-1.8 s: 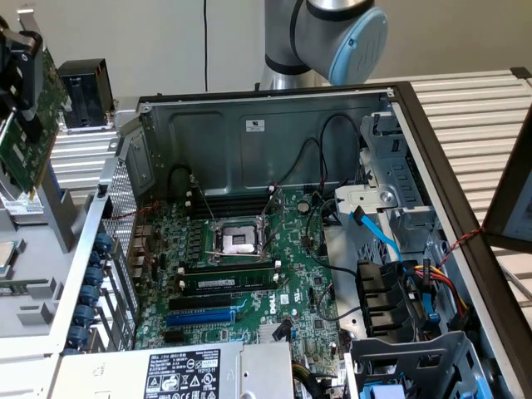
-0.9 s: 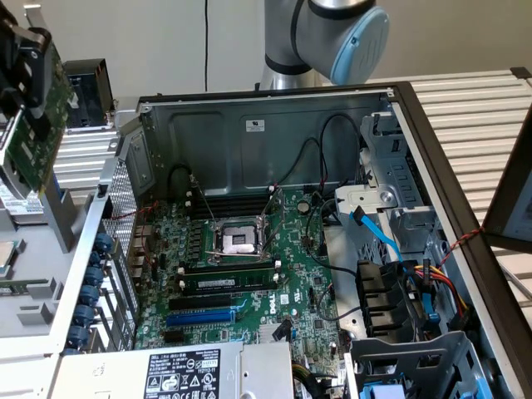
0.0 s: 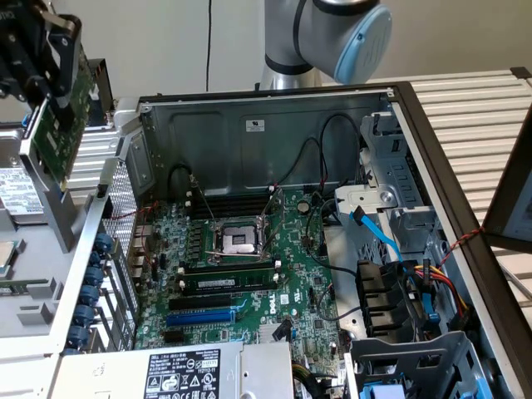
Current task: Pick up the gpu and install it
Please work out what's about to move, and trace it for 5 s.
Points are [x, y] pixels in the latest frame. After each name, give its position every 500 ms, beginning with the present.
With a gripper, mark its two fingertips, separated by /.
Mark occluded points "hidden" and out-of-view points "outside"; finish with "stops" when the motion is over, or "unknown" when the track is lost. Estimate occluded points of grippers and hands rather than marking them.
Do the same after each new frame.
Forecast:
green graphics card with black fan: [58, 112] [61, 97] [65, 92] [68, 93] [83, 99] [97, 105] [110, 109] [126, 112] [143, 115] [160, 118] [178, 120]
gripper: [53, 143]/[35, 145] [56, 124]/[37, 125] [59, 119]/[40, 120] [67, 122]/[47, 123] [85, 124]/[65, 125] [102, 126]/[82, 126] [118, 127]/[98, 128] [135, 129]/[115, 129] [153, 130]/[132, 130] [172, 131]/[151, 131] [197, 129]/[176, 129]

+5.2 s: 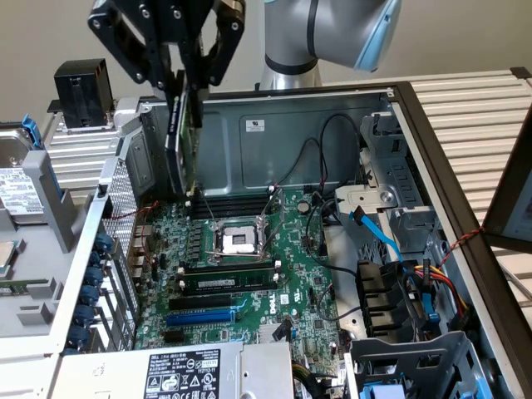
green graphics card with black fan: [185, 121] [198, 120] [212, 119] [225, 117] [244, 116] stops
gripper: [207, 128]/[186, 129] [231, 128]/[209, 129] [240, 129]/[219, 129] [258, 126]/[238, 127] [280, 124]/[259, 125] [282, 124]/[261, 124] [282, 124]/[261, 124] [282, 124]/[261, 124] [281, 124]/[260, 125] [278, 126]/[257, 127] [275, 127]/[255, 129]

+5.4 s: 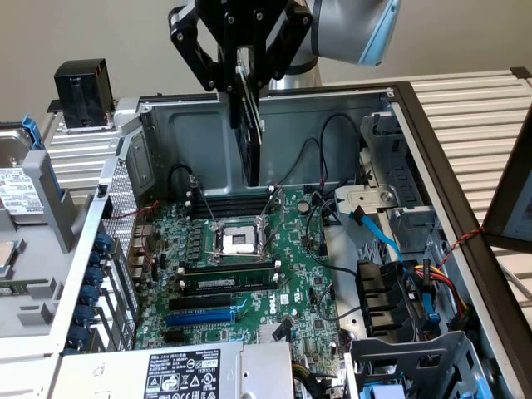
green graphics card with black fan: [246, 119] [244, 119] [240, 120] [238, 120] [236, 121] [234, 122] [232, 124] [230, 126] [228, 127] [228, 129] [228, 132]
gripper: [273, 128]/[252, 131] [270, 129]/[250, 133] [267, 131]/[248, 136] [265, 133]/[246, 138] [262, 134]/[244, 140] [259, 136]/[242, 143] [257, 138]/[241, 146] [254, 140]/[240, 148] [253, 143]/[239, 151] [256, 145]/[244, 155] [261, 148]/[250, 158]

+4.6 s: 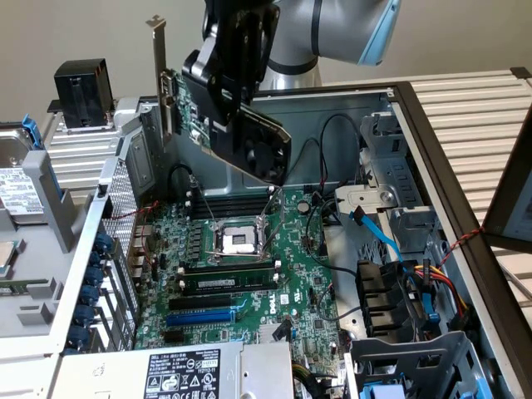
green graphics card with black fan: [228, 130] [228, 133] [229, 136] [229, 140] [229, 145] [231, 150] [233, 153] [234, 154] [236, 155] [228, 162] [216, 170]
gripper: [257, 146]/[245, 155] [261, 148]/[251, 158] [262, 152]/[254, 162] [263, 156]/[256, 166] [264, 160]/[259, 171] [267, 164]/[264, 174] [269, 165]/[267, 176] [269, 165]/[267, 176] [272, 166]/[271, 176] [260, 173]/[259, 184] [244, 182]/[242, 193]

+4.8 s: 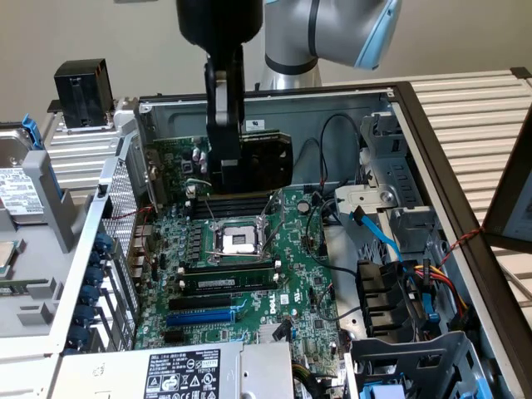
green graphics card with black fan: [219, 167] [211, 175] [206, 185] [207, 195] [203, 203] [200, 210] [196, 217] [195, 224] [195, 230] [195, 235] [195, 239]
gripper: [250, 178]/[248, 189] [239, 187]/[236, 198] [238, 196]/[236, 207] [238, 209]/[236, 220] [235, 216]/[233, 228] [228, 222]/[225, 234] [225, 230]/[222, 242] [224, 238]/[221, 250] [224, 245]/[222, 257] [223, 251]/[221, 263] [223, 253]/[221, 265]

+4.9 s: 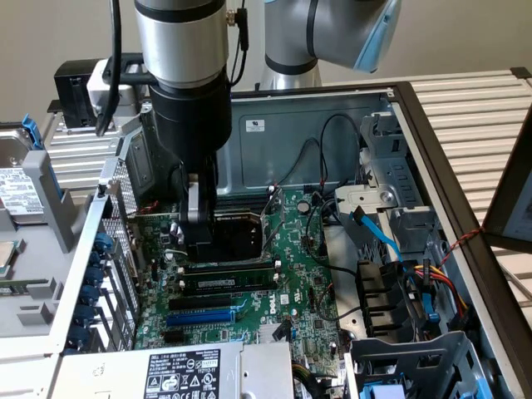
green graphics card with black fan: [194, 239] [199, 239] [200, 241] [199, 248] [198, 258] [197, 265] [196, 272] [194, 274] [192, 275] stops
gripper: [223, 253]/[221, 265] [227, 252]/[225, 264] [230, 253]/[228, 265] [229, 263]/[227, 276] [228, 272]/[226, 284] [226, 278]/[224, 291] [226, 286]/[224, 299] [223, 287]/[221, 300] [220, 290]/[218, 303] stops

